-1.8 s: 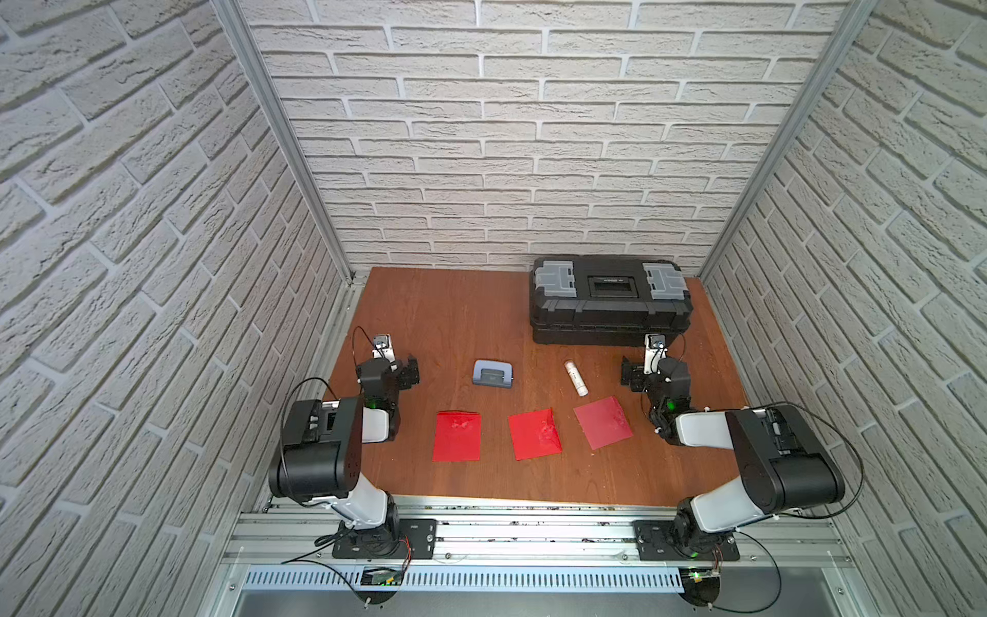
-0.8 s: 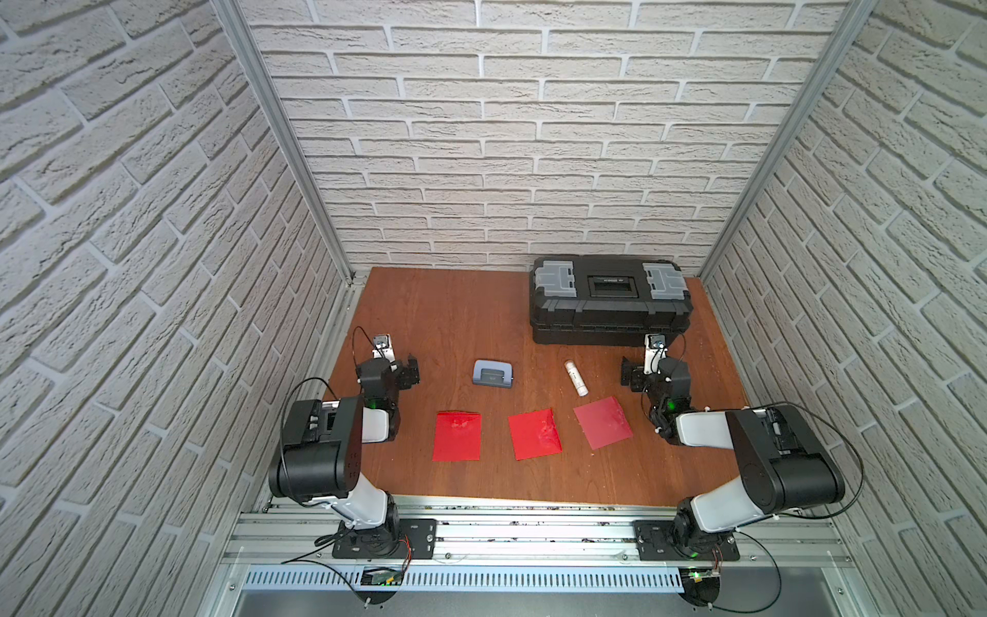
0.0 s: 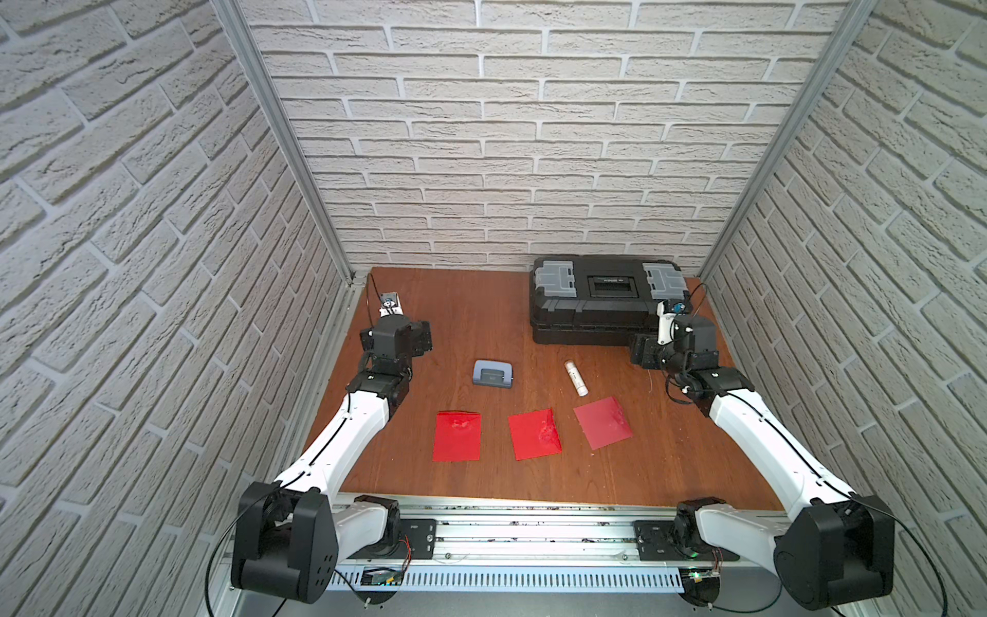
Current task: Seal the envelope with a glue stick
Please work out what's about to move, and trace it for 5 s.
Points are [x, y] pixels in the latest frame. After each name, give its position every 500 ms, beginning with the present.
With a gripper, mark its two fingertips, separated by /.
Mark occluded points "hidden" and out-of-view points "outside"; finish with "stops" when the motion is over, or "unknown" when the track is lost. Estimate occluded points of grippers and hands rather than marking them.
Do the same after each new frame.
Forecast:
white glue stick: [577, 379] [577, 379] [577, 379] [577, 379] hidden hidden hidden hidden hidden [554, 388] [555, 391]
clear glue stick cap: [569, 366] [569, 366] [569, 366] hidden hidden hidden hidden hidden hidden [540, 383] [541, 386]
robot's left gripper: [377, 328]/[417, 322] [361, 329]/[402, 318] [366, 340]/[407, 333] [362, 340]/[404, 334] [362, 341]/[403, 335] [362, 342]/[404, 336] [363, 342]/[404, 336] [415, 329]/[454, 337] [484, 321]/[513, 350] [521, 339]/[535, 371] [533, 358]/[541, 388]
robot's right gripper: [629, 337]/[659, 340] [597, 373]/[618, 369] [580, 392]/[597, 387] [568, 381]/[581, 378] [571, 383]/[583, 379] [569, 384]/[581, 381] [571, 383]/[578, 381] [566, 375]/[573, 371] [560, 395]/[561, 386] [561, 405]/[561, 394] [561, 407]/[560, 396]

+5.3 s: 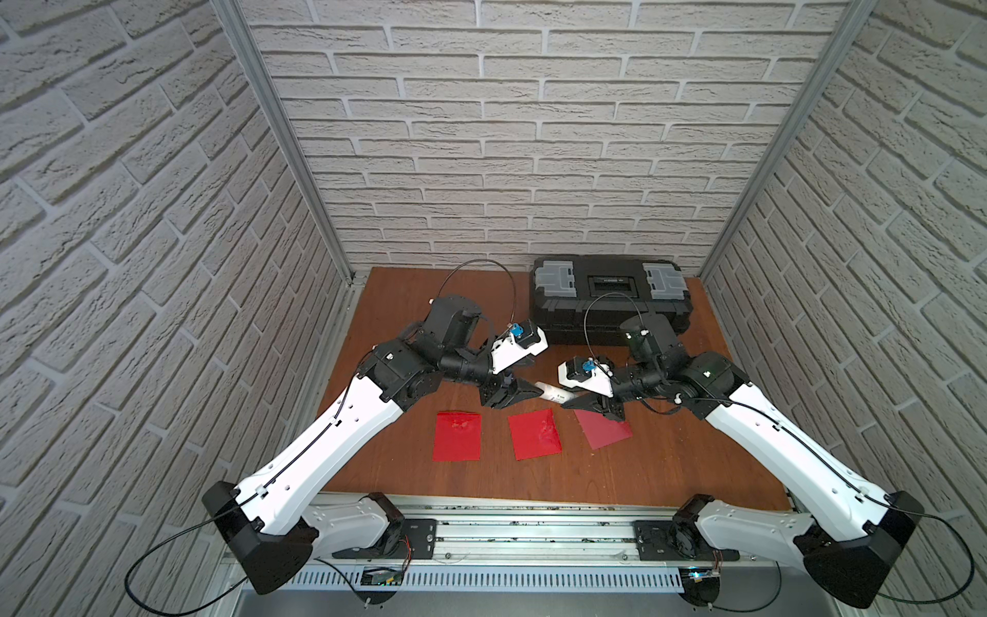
white glue stick: [555, 393] [554, 392] [554, 390] [553, 390] [552, 390] [552, 389] [559, 383] [560, 374] stops
clear glue stick cap: [541, 389] [541, 387] [540, 386] [539, 385] [538, 384] [538, 384] [544, 379] [541, 370] [527, 362] hidden hidden
robot's left gripper: [535, 366]/[542, 393] [540, 375]/[545, 397] [541, 380]/[544, 394] [541, 381]/[544, 394] [541, 381]/[544, 394] [542, 382]/[544, 393] [543, 375]/[547, 384] [539, 365]/[545, 371] [515, 359]/[522, 363] [455, 358]/[464, 360] [448, 378]/[456, 380]
robot's right gripper: [561, 405]/[560, 394] [560, 406]/[559, 394] [559, 403]/[558, 392] [558, 403]/[558, 391] [558, 402]/[558, 391] [558, 401]/[557, 390] [561, 390]/[562, 379] [563, 380]/[565, 369] [569, 375]/[572, 364] [574, 381]/[576, 371] [574, 382]/[577, 371]

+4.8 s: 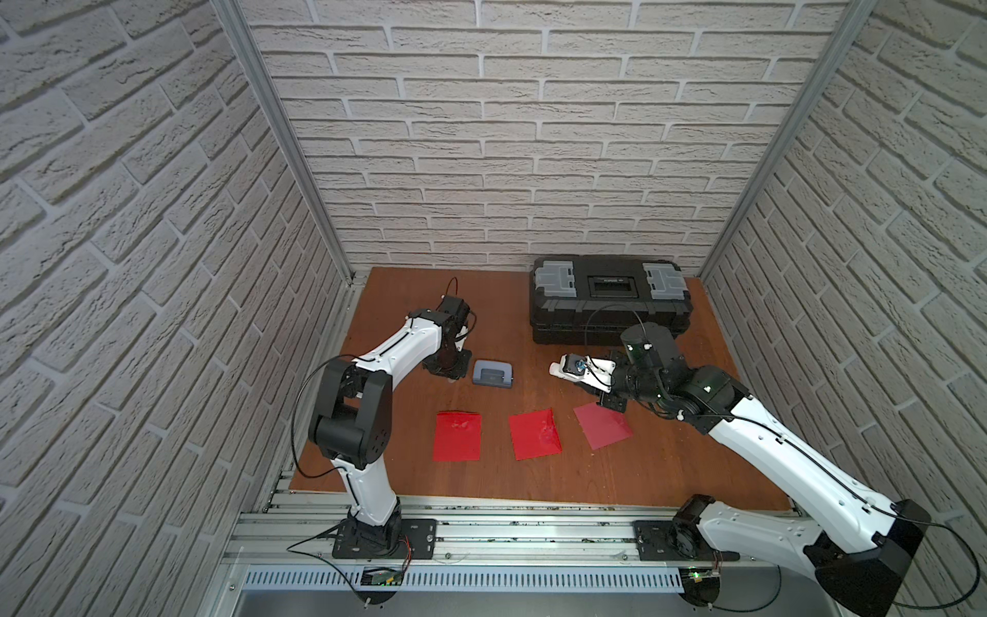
white glue stick: [568, 373] [568, 373] [568, 372] [556, 344] [545, 327] [549, 318] stops
robot's left gripper: [449, 374]/[457, 376] [447, 377]/[455, 379] [444, 377]/[460, 380] [462, 320]/[480, 322] [533, 299]/[547, 315] [531, 297]/[544, 316] [528, 302]/[541, 324] [550, 305]/[559, 324] stops
robot's right gripper: [574, 382]/[577, 371] [575, 381]/[577, 371] [574, 381]/[577, 371] [553, 356]/[559, 348] [539, 342]/[542, 334] [545, 340]/[548, 330] [545, 331]/[549, 321] [545, 340]/[549, 330] stops

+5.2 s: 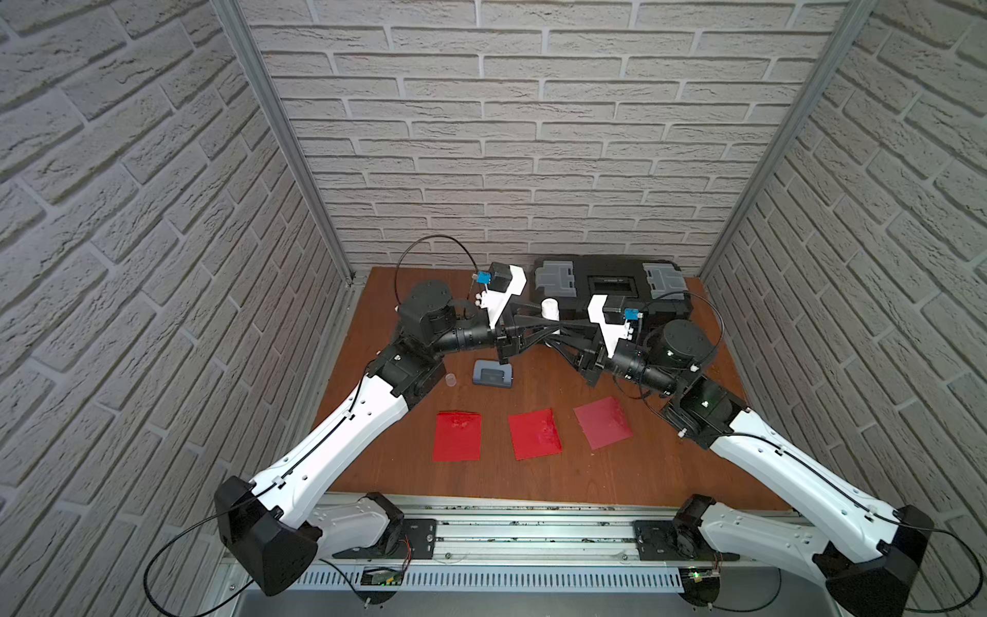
white glue stick: [552, 318] [551, 281] [538, 247] [538, 245] [540, 245] [541, 245] [545, 245] [548, 244] [511, 222] [521, 227] [523, 228]
robot's left gripper: [553, 312]/[557, 322] [549, 270]/[555, 276] [538, 237]/[542, 240] [537, 234]/[541, 237] [539, 236]/[543, 238] [540, 236]/[543, 238] [544, 232]/[547, 237] [552, 231]/[550, 243] [509, 213]/[511, 217] [520, 218]/[522, 218] [522, 219]/[524, 219]
robot's right gripper: [545, 339]/[550, 329] [542, 313]/[557, 292] [538, 280]/[551, 263] [541, 278]/[553, 262] [543, 279]/[556, 261] [549, 275]/[558, 262] [554, 274]/[559, 266] [558, 282]/[557, 275] [560, 291]/[568, 269] [535, 283]/[552, 259] [535, 264]/[554, 243]

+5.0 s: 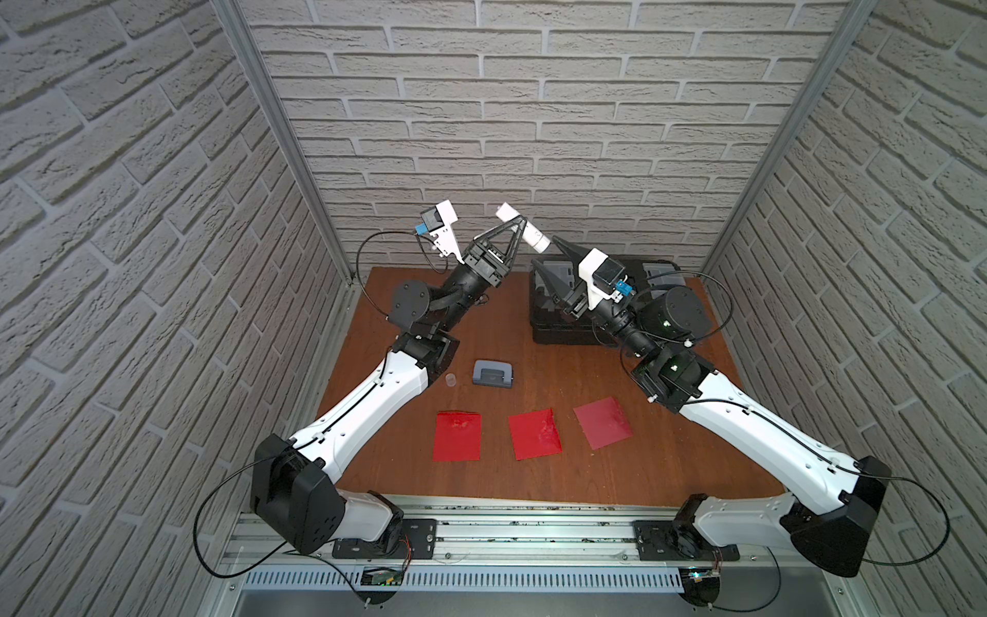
robot's right gripper: [535, 264]/[554, 243] [534, 257]/[549, 241] [538, 253]/[545, 246] [547, 263]/[553, 257] [551, 266]/[549, 263] [556, 280]/[568, 260] [530, 283]/[548, 257] [532, 281]/[548, 257] [533, 279]/[549, 257] [536, 275]/[553, 254] [534, 267]/[552, 248]

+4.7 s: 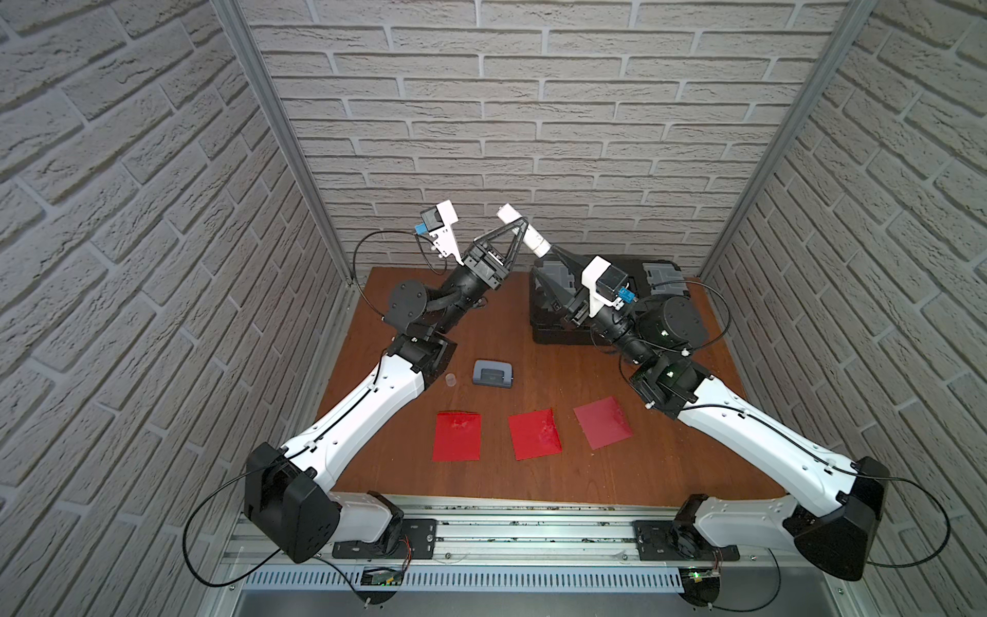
white glue stick: [524, 230] [524, 231] [523, 231] [527, 231] [525, 229] [519, 229] [527, 234] [532, 239] [531, 238] [533, 239] [542, 254]
robot's left gripper: [523, 222]/[525, 222] [523, 222]/[525, 222] [523, 223]/[525, 223] [520, 222]/[521, 223] [533, 219]/[531, 231] [501, 209]/[504, 217] [529, 223]/[534, 230] [532, 227]/[537, 233] [531, 226]/[536, 233] [532, 227]/[537, 233] [549, 240]/[549, 253]
robot's right gripper: [535, 272]/[552, 253] [532, 261]/[549, 243] [530, 258]/[546, 242] [532, 257]/[540, 247] [546, 271]/[546, 262] [563, 284]/[571, 257] [530, 280]/[547, 251] [532, 281]/[550, 255] [539, 275]/[555, 256] [544, 269]/[552, 259] [563, 296]/[565, 285]

